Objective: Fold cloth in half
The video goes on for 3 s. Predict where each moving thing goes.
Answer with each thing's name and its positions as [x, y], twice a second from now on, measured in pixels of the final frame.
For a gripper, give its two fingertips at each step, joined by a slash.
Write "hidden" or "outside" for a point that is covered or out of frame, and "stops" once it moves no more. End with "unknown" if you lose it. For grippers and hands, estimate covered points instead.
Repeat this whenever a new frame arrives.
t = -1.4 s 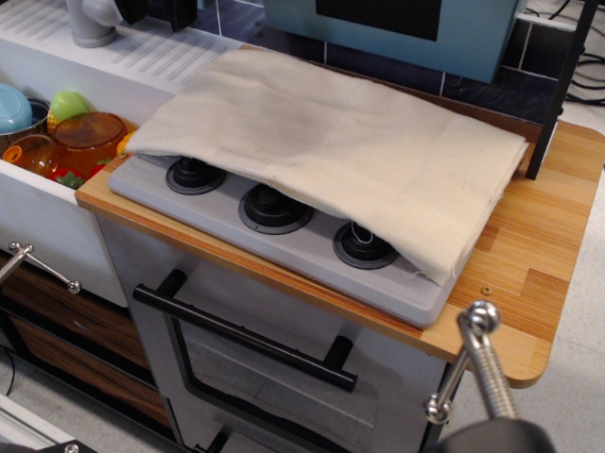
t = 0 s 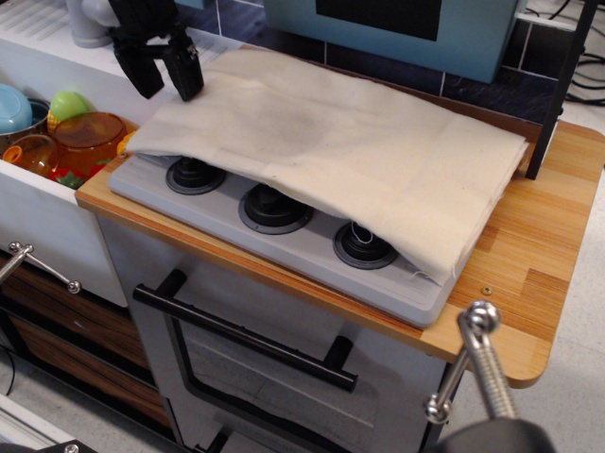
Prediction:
cream cloth: [338, 147] [338, 147] [337, 146] [345, 147] [355, 145] [379, 150] [416, 168]
black robot gripper: [150, 95]/[190, 98] [162, 98]/[193, 103] [179, 100]/[195, 106] [190, 92]/[202, 97] [231, 51]/[240, 56] [307, 57]/[317, 62] [427, 74]/[438, 79]

